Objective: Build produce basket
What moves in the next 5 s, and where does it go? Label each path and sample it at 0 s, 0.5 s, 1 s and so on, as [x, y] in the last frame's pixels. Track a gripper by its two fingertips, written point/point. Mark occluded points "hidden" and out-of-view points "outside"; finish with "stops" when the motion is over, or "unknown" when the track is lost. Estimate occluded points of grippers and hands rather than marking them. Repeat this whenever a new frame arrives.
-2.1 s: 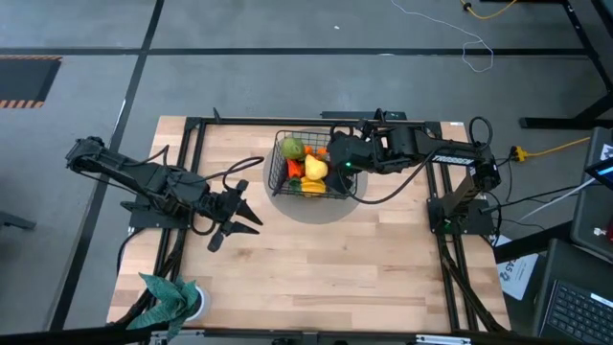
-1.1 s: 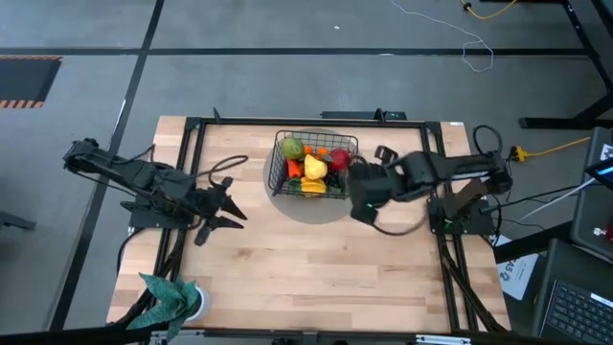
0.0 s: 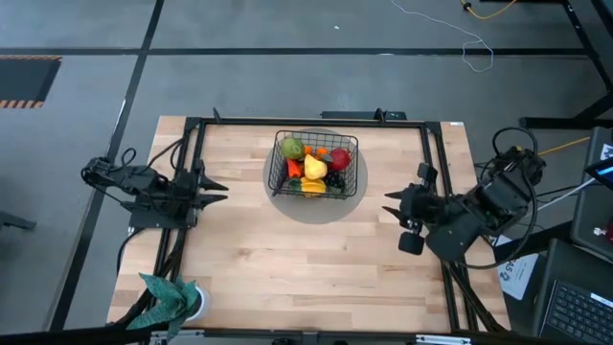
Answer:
robot's left gripper: [229, 189]/[229, 196] [235, 201]/[234, 207] [239, 206]/[237, 212] [239, 207]/[238, 213] [239, 206]/[238, 212] [239, 206]/[238, 213] [239, 206]/[238, 212] [240, 205]/[238, 211] [240, 205]/[238, 211] stops
robot's right gripper: [383, 208]/[386, 198] [383, 211]/[386, 202] [384, 211]/[388, 202] [380, 216]/[383, 209] [368, 223]/[369, 216] [374, 223]/[372, 216] [386, 218]/[384, 211] [391, 213]/[389, 206] [392, 212]/[391, 205] [388, 210]/[387, 204] [387, 209]/[387, 203]

